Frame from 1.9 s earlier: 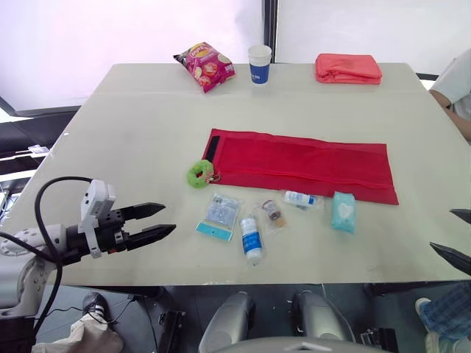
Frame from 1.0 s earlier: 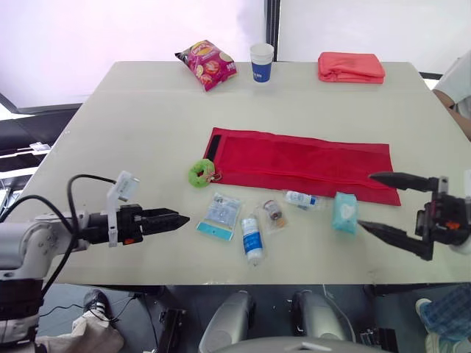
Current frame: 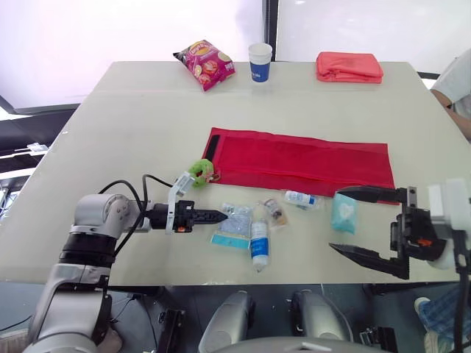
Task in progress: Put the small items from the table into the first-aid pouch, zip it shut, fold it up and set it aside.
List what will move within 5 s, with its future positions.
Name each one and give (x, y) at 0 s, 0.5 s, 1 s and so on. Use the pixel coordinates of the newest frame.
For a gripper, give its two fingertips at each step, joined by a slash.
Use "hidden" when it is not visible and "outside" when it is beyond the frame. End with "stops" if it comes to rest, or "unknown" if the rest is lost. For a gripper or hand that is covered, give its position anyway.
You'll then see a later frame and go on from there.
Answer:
clear packet with teal header: (234, 225) (236, 181) (264, 162) (281, 159) (288, 165) (294, 170) (297, 168) (294, 166) (286, 171) (281, 171) (280, 173)
left gripper: (225, 215)/(228, 217) (223, 177)/(226, 179) (249, 160)/(251, 161) (267, 155)/(269, 157) (269, 156)/(272, 158) (248, 136)/(254, 139) (227, 131)/(234, 144) (214, 139)/(220, 162) (219, 144)/(222, 166) (223, 146)/(227, 169) (232, 150)/(234, 164)
right gripper: (336, 191)/(328, 244) (313, 182)/(293, 204) (279, 175)/(260, 178) (276, 154)/(273, 156) (285, 161)/(283, 163) (294, 167)/(292, 168) (298, 164)/(296, 165) (295, 162)/(293, 164) (287, 169)/(284, 171) (282, 170)/(280, 172) (281, 171)/(279, 173)

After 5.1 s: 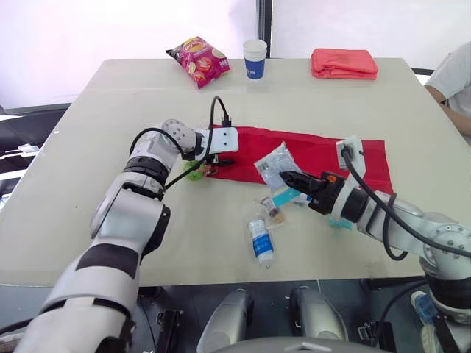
red first-aid pouch: (297, 160) (305, 161) (316, 163) (316, 162) (312, 161) (308, 157) (304, 154) (300, 150) stops
green plush ring keychain: (196, 168) (207, 176) (223, 187) (224, 190) (222, 193) (227, 195) (231, 197) (234, 198) (232, 196) (234, 196) (238, 200)
clear packet with teal header: (280, 174) (277, 177) (266, 182) (259, 182) (254, 181) (255, 180) (256, 178) (255, 176) (249, 170) (248, 167) (248, 163)
small white bandage roll: (298, 199) (298, 199) hidden hidden hidden hidden hidden hidden hidden hidden (301, 188)
left gripper: (234, 151)/(235, 162) (242, 159)/(244, 163) (256, 164)/(258, 168) (256, 165)/(258, 170) (254, 168)/(255, 172) (255, 168)/(257, 172) stops
right gripper: (281, 171)/(279, 174) (277, 175)/(275, 176) (267, 178)/(264, 180) (260, 178)/(257, 180) (257, 173)/(254, 176) (260, 176)/(257, 179) (263, 179)/(260, 182) (263, 179)/(260, 182) (251, 171)/(248, 175) (248, 173)/(244, 177) (253, 171)/(247, 181)

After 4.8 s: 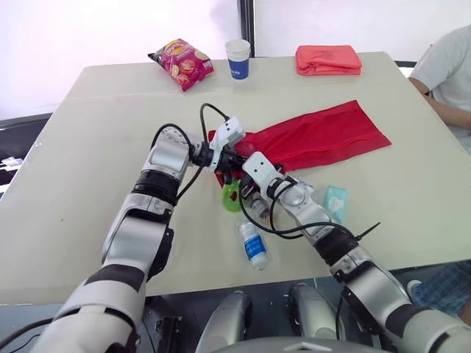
red first-aid pouch: (297, 149) (300, 156) (282, 157) (277, 158) (280, 159) (280, 159) (278, 157) (277, 154) (280, 154) stops
green plush ring keychain: (234, 195) (244, 207) (216, 198) (206, 195) (208, 194) stops
clear packet with teal header: (247, 163) (249, 165) (221, 156) (213, 153) (216, 152) hidden hidden hidden hidden hidden hidden
large white bandage roll with blue label: (255, 243) (258, 254) (263, 254) stops
small white bandage roll: (301, 188) hidden (316, 206) stops
tan bandage roll in clear wrapper: (263, 211) (271, 216) (277, 217) stops
teal tissue pack: (335, 204) (335, 204) (344, 208) (348, 210) stops
left gripper: (256, 165)/(258, 169) (258, 171)/(261, 175) (226, 160)/(228, 167) (235, 155)/(237, 166) (266, 156)/(268, 171) (270, 159)/(272, 176) (267, 154)/(271, 173) (269, 156)/(271, 160) (270, 150)/(273, 163) (271, 155)/(274, 160) (275, 157)/(277, 161)
right gripper: (244, 170)/(241, 175) (266, 174)/(256, 189) (335, 167)/(319, 197) (363, 167)/(343, 205) (364, 170)/(341, 211) (364, 170)/(340, 212) (367, 170)/(342, 211) (372, 175)/(347, 216) (372, 176)/(348, 217) (357, 186)/(335, 223) (292, 235)/(269, 258)

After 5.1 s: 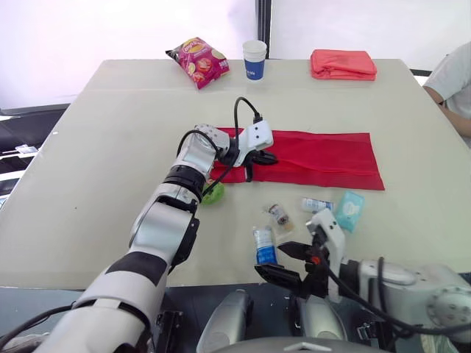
red first-aid pouch: (283, 157) (283, 157) (286, 158) (290, 159) (284, 157) (284, 162) (286, 164) (289, 164) (286, 165) (280, 167) (277, 166)
green plush ring keychain: (209, 192) (209, 192) (209, 193) (210, 195) (207, 202) (205, 209) (206, 211) (207, 212) (210, 217) (210, 215) (209, 212)
large white bandage roll with blue label: (265, 254) (264, 252) (276, 223) (290, 183) (282, 172) (282, 173) (284, 168) (286, 162) (284, 157) (279, 156) (276, 155)
left gripper: (276, 157)/(278, 161) (276, 157)/(278, 161) (278, 158)/(280, 162) (283, 158)/(285, 162) (283, 163)/(284, 167) (279, 168)/(281, 172) (280, 168)/(282, 172) (282, 167)/(284, 170) (281, 168)/(283, 171) (275, 166)/(277, 170) (272, 165)/(273, 169)
right gripper: (277, 246)/(254, 267) (273, 244)/(259, 257) (280, 217)/(275, 223) (291, 180)/(288, 183) (284, 170)/(281, 174) (297, 169)/(289, 175) (296, 167)/(289, 173) (290, 164)/(285, 169) (296, 163)/(289, 173) (369, 169)/(354, 197) (399, 187)/(381, 225)

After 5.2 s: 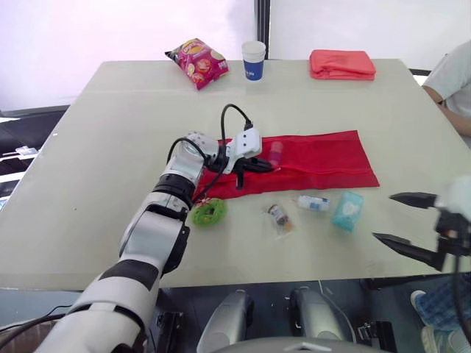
green plush ring keychain: (209, 212) (211, 212) (211, 213) (212, 214) (211, 217) (211, 218) (211, 219) (214, 225) (220, 235) stops
small white bandage roll: (313, 203) (313, 203) (306, 196) (299, 184) (302, 180) (303, 178) (301, 178) (297, 163) (288, 160) stops
left gripper: (272, 165)/(274, 169) (278, 165)/(280, 169) (280, 165)/(282, 169) (281, 165)/(283, 169) (282, 165)/(284, 168) (283, 164)/(284, 168) (283, 164)/(286, 168) (283, 166)/(285, 170) (280, 167)/(282, 171) stops
right gripper: (389, 197)/(372, 234) (332, 189)/(322, 213) (310, 192)/(304, 200) (301, 181)/(296, 185) (303, 177)/(298, 181) (304, 174)/(300, 179) (302, 175)/(297, 180) (296, 163)/(293, 168) (300, 165)/(295, 169) (310, 169)/(303, 173) (297, 165)/(293, 170)

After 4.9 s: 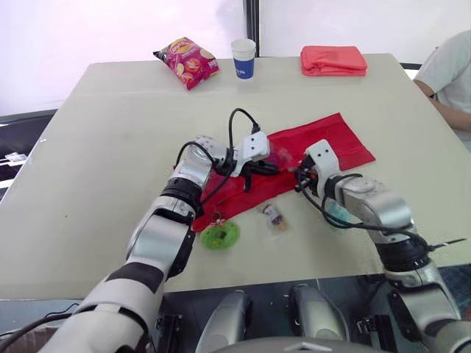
red first-aid pouch: (274, 170) (274, 171) (260, 168) (257, 167) (256, 166) (258, 165) (260, 157) (288, 166) stops
green plush ring keychain: (220, 235) (221, 235) (200, 225) (189, 213) (190, 212) (193, 208) (188, 196) hidden hidden hidden hidden
clear packet with teal header: (223, 180) (223, 180) (200, 170) (198, 163) (198, 161) (198, 157) (202, 147) (231, 141) stops
large white bandage roll with blue label: (269, 155) (269, 155) (249, 158) (249, 156) (250, 156) (253, 154) (254, 147) (280, 155) stops
small white bandage roll: (286, 160) (282, 152) (264, 155) (264, 154) (265, 154) (268, 153) (268, 147) (293, 157) stops
tan bandage roll in clear wrapper: (274, 217) (274, 217) (274, 217) (282, 218) (282, 218) (284, 218) (284, 218) (284, 218) (284, 218) (285, 216) (285, 210)
teal tissue pack: (341, 210) (341, 210) (344, 210) (349, 211) (350, 212) (354, 213) (354, 216) (354, 229) stops
left gripper: (277, 168)/(280, 172) (279, 169)/(281, 173) (252, 170)/(254, 174) (250, 161)/(254, 170) (257, 159)/(267, 179) (257, 167)/(260, 170) (252, 154)/(254, 159) (277, 159)/(279, 163) (277, 154)/(279, 158) (281, 154)/(283, 157) (283, 154)/(285, 157)
right gripper: (297, 167)/(294, 171) (295, 160)/(291, 165) (377, 173)/(357, 210) (393, 173)/(370, 215) (391, 170)/(368, 212) (393, 166)/(369, 208) (396, 165)/(370, 207) (382, 179)/(357, 215) (315, 204)/(293, 227) (291, 211)/(279, 216) (288, 203)/(283, 208)

